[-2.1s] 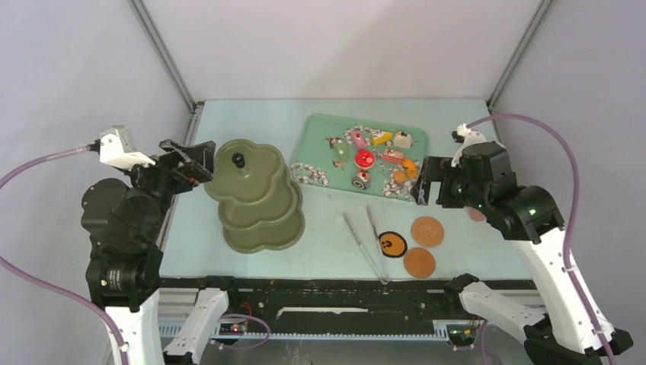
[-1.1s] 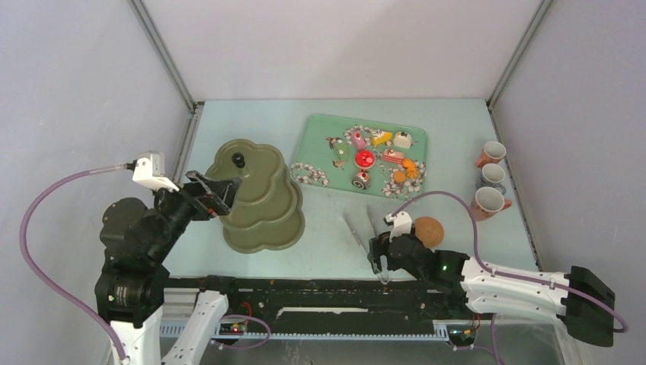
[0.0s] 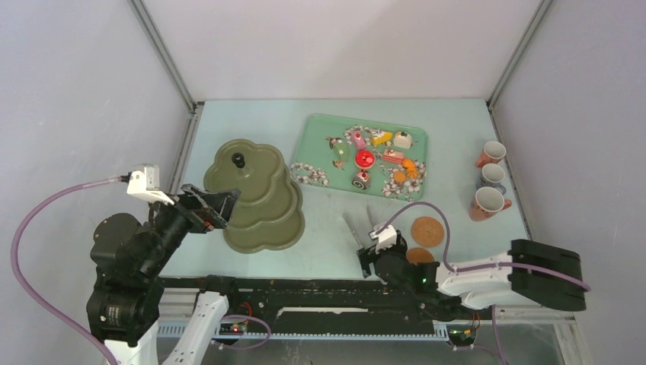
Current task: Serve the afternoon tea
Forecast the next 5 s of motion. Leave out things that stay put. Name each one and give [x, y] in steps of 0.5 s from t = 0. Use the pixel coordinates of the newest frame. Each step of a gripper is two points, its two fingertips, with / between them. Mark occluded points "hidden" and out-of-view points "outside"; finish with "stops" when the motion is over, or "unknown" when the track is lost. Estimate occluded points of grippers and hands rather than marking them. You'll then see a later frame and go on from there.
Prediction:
metal tongs: [368, 243] [362, 241] [361, 234] [367, 219] [375, 205] [383, 190] [391, 176] [389, 180] [386, 185] [376, 185] [358, 187]
chocolate swirl roll cake: [360, 179] [360, 179] [360, 179] [360, 179] [360, 179] [360, 179] [360, 179] [360, 179] [360, 179] [351, 177] [333, 177]
robot's left gripper: [211, 189]/[238, 187] [210, 189]/[237, 187] [208, 189]/[236, 185] [210, 183]/[238, 177] [208, 180]/[236, 171] [204, 164]/[234, 154] [200, 164]/[231, 156] stops
robot's right gripper: [359, 255]/[382, 243] [354, 253]/[370, 245] [353, 244]/[366, 237] [361, 224]/[373, 223] [380, 194]/[389, 199] [387, 186]/[397, 187] [389, 180]/[398, 176] [388, 186]/[397, 180] [383, 192]/[393, 185] [382, 191]/[390, 185] [353, 193]/[360, 186]

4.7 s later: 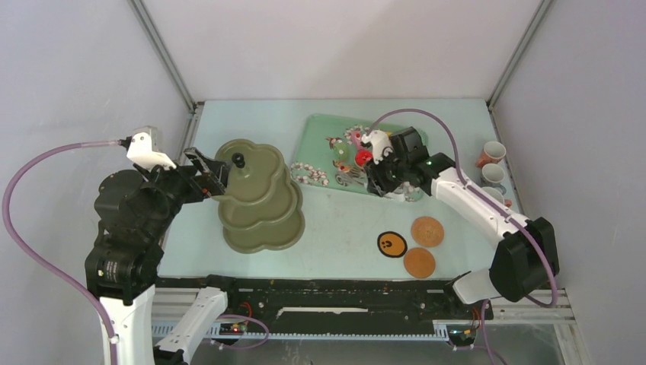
metal tongs: [368, 186] [350, 188] [332, 196] [317, 202] [310, 205] [316, 206] [335, 207] [356, 207] [371, 180] [369, 166] [357, 162]
chocolate swirl roll cake: [343, 176] [325, 178] [307, 186] [297, 191] hidden hidden hidden hidden hidden hidden hidden
robot's right gripper: [368, 189]/[376, 182] [350, 194]/[357, 188] [327, 203]/[333, 196] [315, 208]/[321, 201] [310, 211]/[315, 203] [310, 214]/[317, 204] [316, 212]/[323, 203] [355, 212]/[364, 205] [372, 185]/[383, 180] [361, 166]/[372, 163] [352, 162]/[363, 158]

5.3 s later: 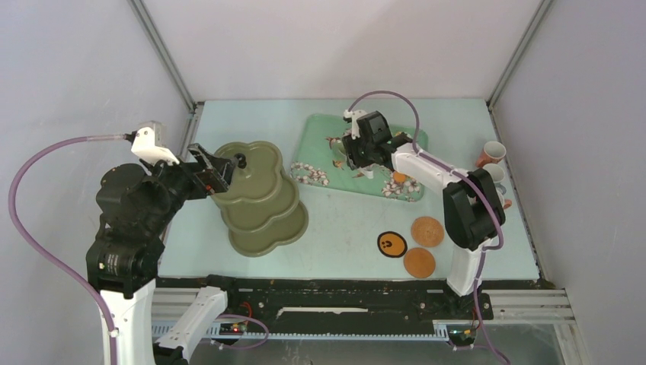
metal tongs: [351, 161] [352, 161] [342, 191] [331, 214] [322, 222] [314, 220] [309, 217] [308, 217] [311, 217] [324, 217] [359, 205]
green cake: [341, 150] [341, 150] [322, 180] [306, 204] [299, 213] [293, 212] [288, 210] stops
robot's right gripper: [348, 163]/[359, 159] [349, 167]/[359, 163] [352, 181]/[361, 175] [323, 225]/[329, 217] [318, 229]/[324, 221] [313, 227]/[319, 219] [308, 221]/[314, 213] [307, 222]/[314, 214] [307, 223]/[315, 213] [319, 228]/[327, 217] [353, 209]/[363, 201]

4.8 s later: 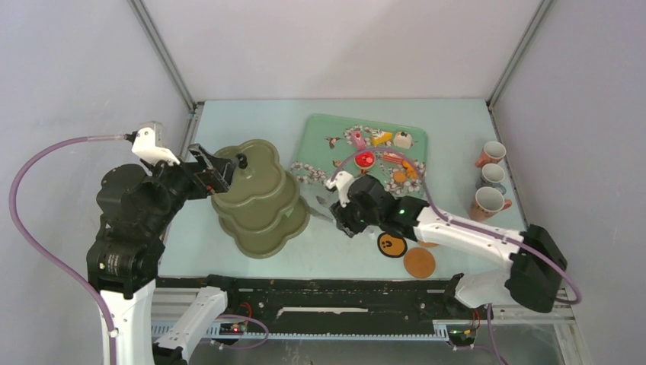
metal tongs: [339, 218] [396, 180] [426, 149] [424, 146] [421, 143] [420, 145] [419, 145] [416, 145] [413, 149] stops
robot's right gripper: [339, 225]/[347, 215] [392, 179]/[404, 176] [423, 152]/[435, 149] [422, 149]/[432, 144] [419, 150]/[429, 145] [420, 153]/[430, 148] [419, 152]/[429, 148] [417, 151]/[427, 146] [410, 160]/[418, 155] [415, 150]/[425, 146] [411, 145]/[421, 141]

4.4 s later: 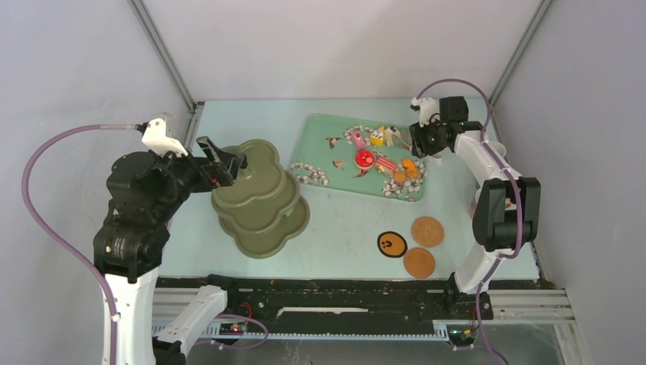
metal tongs: [414, 147] [411, 145] [409, 143] [400, 150] [364, 195] [333, 225] [314, 231] [309, 229] [310, 229] [315, 231] [325, 236]
white cream cake: [392, 135] [392, 135] [392, 135] [384, 143] [341, 186] [306, 217] [287, 226] stops
robot's right gripper: [413, 152]/[423, 148] [412, 146]/[422, 142] [408, 146]/[418, 142] [409, 145]/[418, 143] [376, 178]/[385, 174] [330, 238]/[336, 230] [312, 236]/[318, 228] [307, 235]/[313, 226] [307, 238]/[314, 228] [312, 236]/[319, 225] [326, 243]/[333, 234]

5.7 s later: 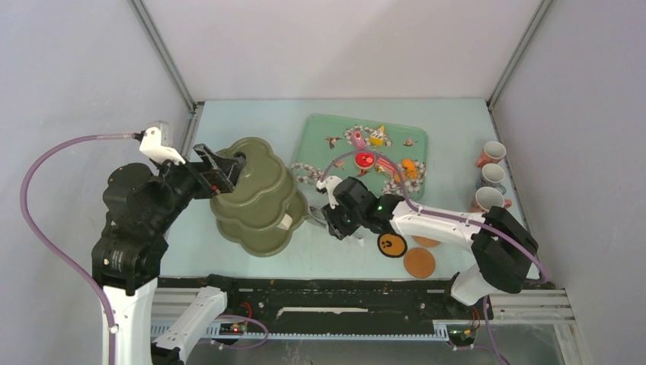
metal tongs: [332, 225] [343, 204] [399, 180] [409, 175] [407, 175] [410, 174] [414, 167] [419, 158] [419, 160] [417, 162] [415, 164]
robot's right gripper: [331, 231]/[338, 225] [341, 210]/[349, 205] [398, 179]/[407, 175] [407, 177]/[415, 176] [403, 177]/[411, 177] [408, 177]/[415, 178] [410, 164]/[417, 165] [416, 162]/[425, 162] [415, 167]/[425, 166] [414, 170]/[424, 169] [411, 172]/[421, 171]

